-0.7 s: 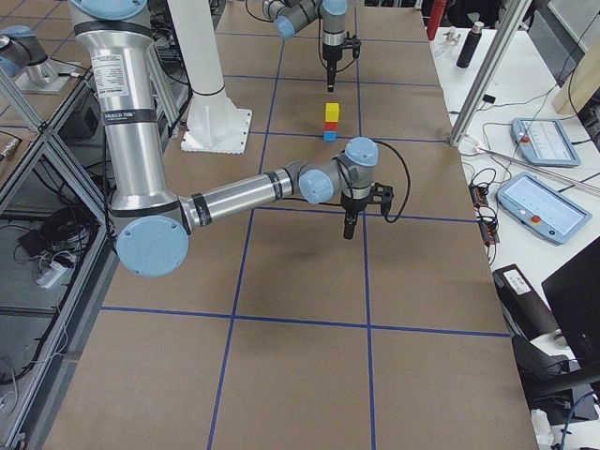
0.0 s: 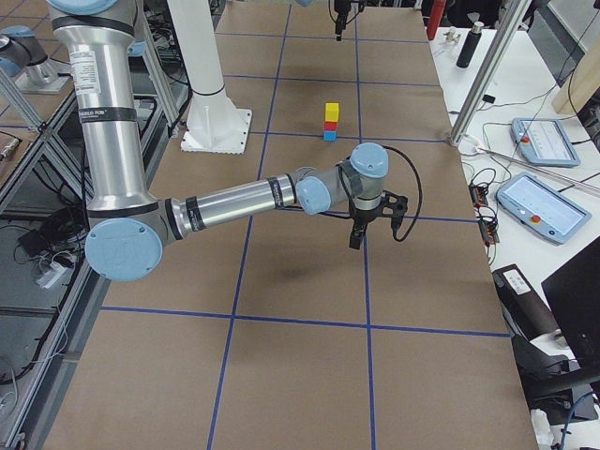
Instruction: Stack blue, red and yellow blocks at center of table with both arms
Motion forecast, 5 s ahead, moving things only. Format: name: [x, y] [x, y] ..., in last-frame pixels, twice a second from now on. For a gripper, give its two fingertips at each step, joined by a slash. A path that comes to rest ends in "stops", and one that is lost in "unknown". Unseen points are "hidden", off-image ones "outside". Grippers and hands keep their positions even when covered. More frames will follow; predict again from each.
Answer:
robot's left gripper: [345, 28]/[341, 39] [353, 5]/[350, 13] outside/[348, 2] stops
robot's right gripper: [365, 221]/[357, 247] [363, 225]/[354, 252] [362, 228]/[354, 255] [356, 234]/[353, 262] [353, 246]/[354, 275] [350, 255]/[352, 284] [346, 259]/[348, 288] stops

